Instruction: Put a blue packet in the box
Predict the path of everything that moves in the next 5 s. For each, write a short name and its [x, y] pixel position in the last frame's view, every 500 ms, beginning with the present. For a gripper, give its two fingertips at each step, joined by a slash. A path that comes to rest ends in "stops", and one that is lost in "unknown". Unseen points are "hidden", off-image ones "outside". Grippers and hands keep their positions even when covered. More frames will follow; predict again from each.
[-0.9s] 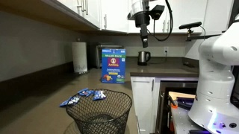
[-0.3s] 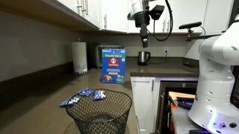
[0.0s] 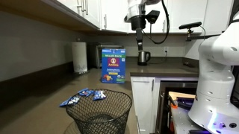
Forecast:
blue snack packet: [99, 95] [99, 95] [99, 95] [99, 95] [99, 95] [99, 95] [100, 95] [105, 89] [110, 83] [114, 70] [116, 52]
gripper: [141, 50]/[140, 51] [127, 58]/[126, 60] [109, 68]/[108, 72] [97, 73]/[95, 78] [99, 78]/[96, 81] [99, 85]/[97, 88] [101, 92]/[99, 96] [102, 95]/[102, 97] [110, 90]/[110, 90] [114, 70]/[114, 71] [117, 51]/[116, 51]

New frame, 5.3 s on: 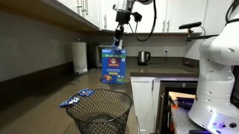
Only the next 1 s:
blue snack packet: [117, 45] [116, 37] [115, 41]
gripper: [117, 45]/[117, 45] [117, 37]/[116, 37] [116, 41]/[115, 42]

